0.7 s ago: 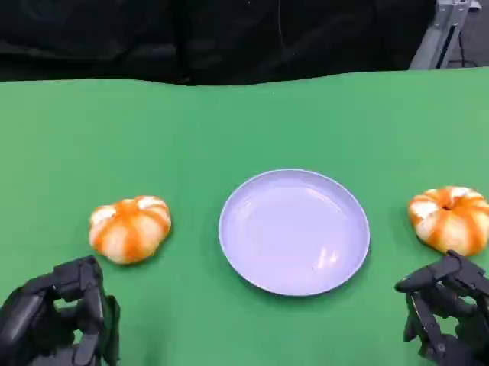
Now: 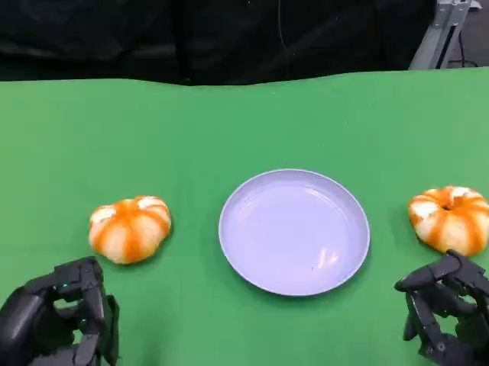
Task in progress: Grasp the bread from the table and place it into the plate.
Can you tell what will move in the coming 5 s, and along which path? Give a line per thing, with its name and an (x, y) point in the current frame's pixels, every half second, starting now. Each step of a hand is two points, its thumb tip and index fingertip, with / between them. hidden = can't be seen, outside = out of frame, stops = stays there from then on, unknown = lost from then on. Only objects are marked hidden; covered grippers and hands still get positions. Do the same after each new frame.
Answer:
orange striped bread roll: (130, 229) (130, 229) (130, 229) (130, 229) (130, 229) (132, 228) (136, 226) (140, 216) (157, 170) (186, 145) (227, 161)
left robot hand: (111, 361)/(93, 304) (123, 316)/(126, 248) (136, 271)/(160, 191) (137, 254)/(154, 192) (134, 256)/(140, 208) (136, 252)/(143, 208) (138, 248)/(151, 205) (142, 236)/(154, 199) (162, 197)/(167, 170) (192, 183)/(195, 157) (231, 199)/(238, 174)

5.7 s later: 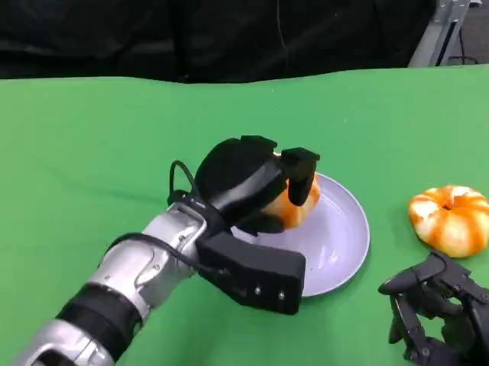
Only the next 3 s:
orange striped bread roll: (280, 191) (276, 206) (272, 221) (270, 226) stops
left robot hand: (281, 226)/(296, 204) (275, 234)/(289, 187) (268, 242)/(282, 171) (220, 263)/(219, 191) (144, 293)/(120, 237) (112, 330)/(84, 279) (111, 336)/(81, 288)
right robot hand: (391, 342)/(378, 290) (386, 343)/(373, 290) (382, 343)/(368, 290) (381, 342)/(367, 289) (382, 339)/(369, 287) (388, 339)/(375, 287) (391, 339)/(379, 287)

